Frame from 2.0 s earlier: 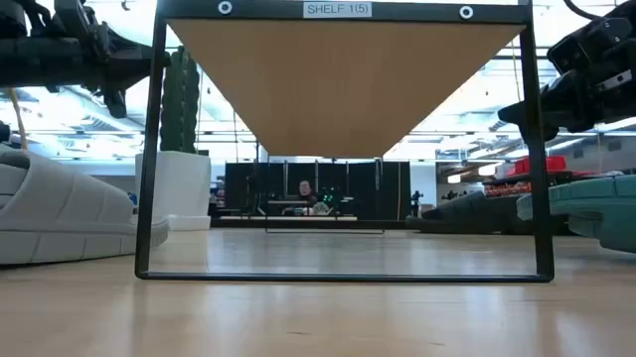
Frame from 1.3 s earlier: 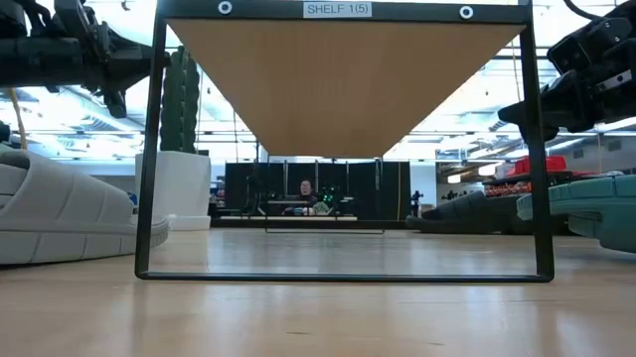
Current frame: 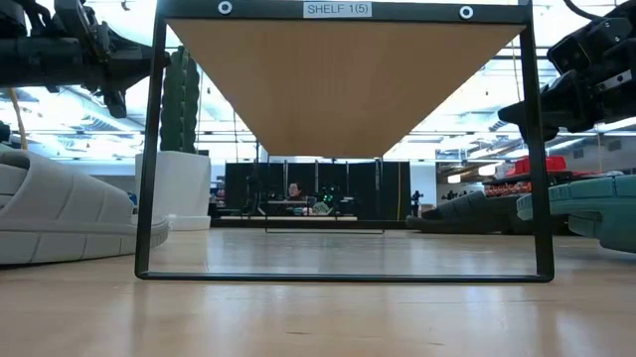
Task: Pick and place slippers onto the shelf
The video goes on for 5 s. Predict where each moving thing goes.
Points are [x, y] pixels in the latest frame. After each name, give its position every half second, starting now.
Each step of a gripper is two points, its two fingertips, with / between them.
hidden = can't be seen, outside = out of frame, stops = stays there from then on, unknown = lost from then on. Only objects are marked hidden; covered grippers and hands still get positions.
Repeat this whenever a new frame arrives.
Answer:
robot's left gripper: [169, 60]/[168, 56] [169, 60]/[168, 57] [168, 60]/[168, 57] [169, 60]/[168, 57] [169, 60]/[168, 56] [169, 60]/[168, 57] [163, 36]/[162, 34] outside outside outside outside
robot's right gripper: [509, 114]/[508, 115] [509, 114]/[508, 115] [509, 114]/[508, 115] [509, 114]/[508, 115] [509, 114]/[508, 115] [510, 113]/[508, 114] [495, 75]/[494, 77] [491, 36]/[491, 38] [473, 4]/[473, 6] outside outside

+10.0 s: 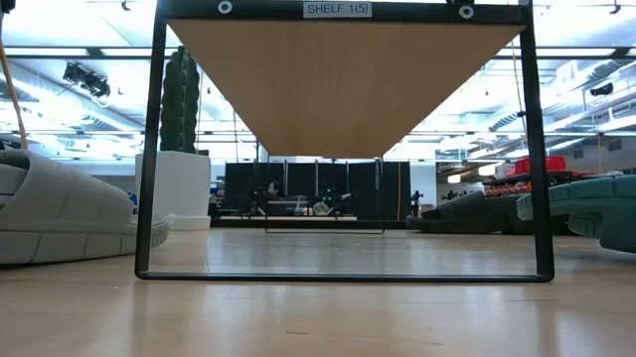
white slipper: [62, 211] [62, 211] [62, 211] [62, 211] [64, 211] [72, 211] [72, 212] [73, 213] [76, 215] [81, 217] [84, 212]
robot's left gripper: outside outside outside outside outside outside [8, 199]/[42, 158] [3, 215]/[38, 172] outside/[34, 201] outside/[25, 202] [16, 248]/[37, 209]

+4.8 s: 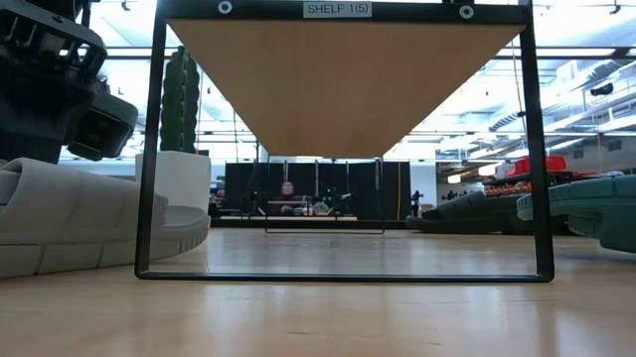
white slipper: [84, 218] [84, 203] [71, 121] [79, 44] [122, 8] hidden hidden hidden hidden hidden hidden
robot's left gripper: [13, 250]/[34, 209] [15, 212]/[31, 175] [3, 144]/[19, 100] [12, 68]/[22, 18] [90, 8]/outside outside outside outside outside outside outside
robot's right gripper: outside outside/[407, 0] outside/[407, 0] outside outside outside outside outside outside outside outside

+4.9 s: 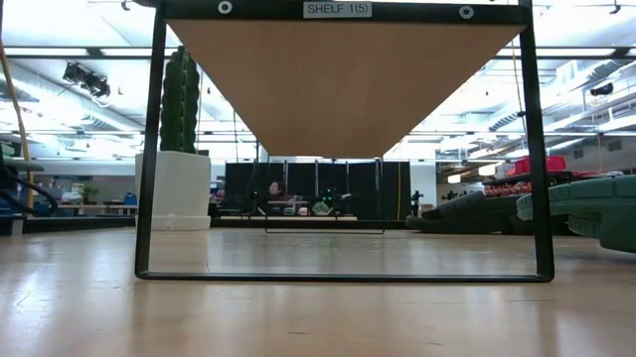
white slipper: hidden hidden hidden hidden hidden hidden hidden hidden [401, 53] [391, 68] [384, 77]
robot's left gripper: outside outside outside [256, 21]/outside outside outside [301, 19]/outside [296, 40]/[307, 20] [316, 55]/[327, 34] [310, 62]/[322, 42] [306, 68]/[318, 49]
robot's right gripper: outside outside outside outside outside outside/[467, 0] outside outside [470, 7]/[468, 12] stops

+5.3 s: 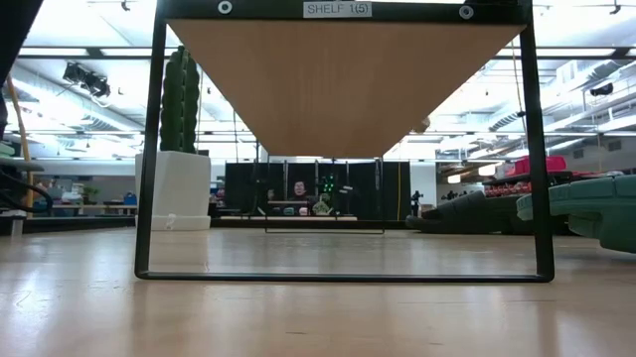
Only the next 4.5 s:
white slipper: [380, 86] [379, 93] [383, 89] [387, 97] [390, 98] [392, 96] [392, 94] [387, 94] [386, 95] hidden
robot's left gripper: [304, 73]/[318, 55] [309, 82]/[321, 64] [314, 81]/[324, 63] [320, 92]/[330, 73] [319, 98]/[333, 74] [318, 91]/[331, 70] [318, 87]/[331, 65] [309, 81]/[329, 56] [306, 83]/[333, 53] [306, 87]/[336, 51]

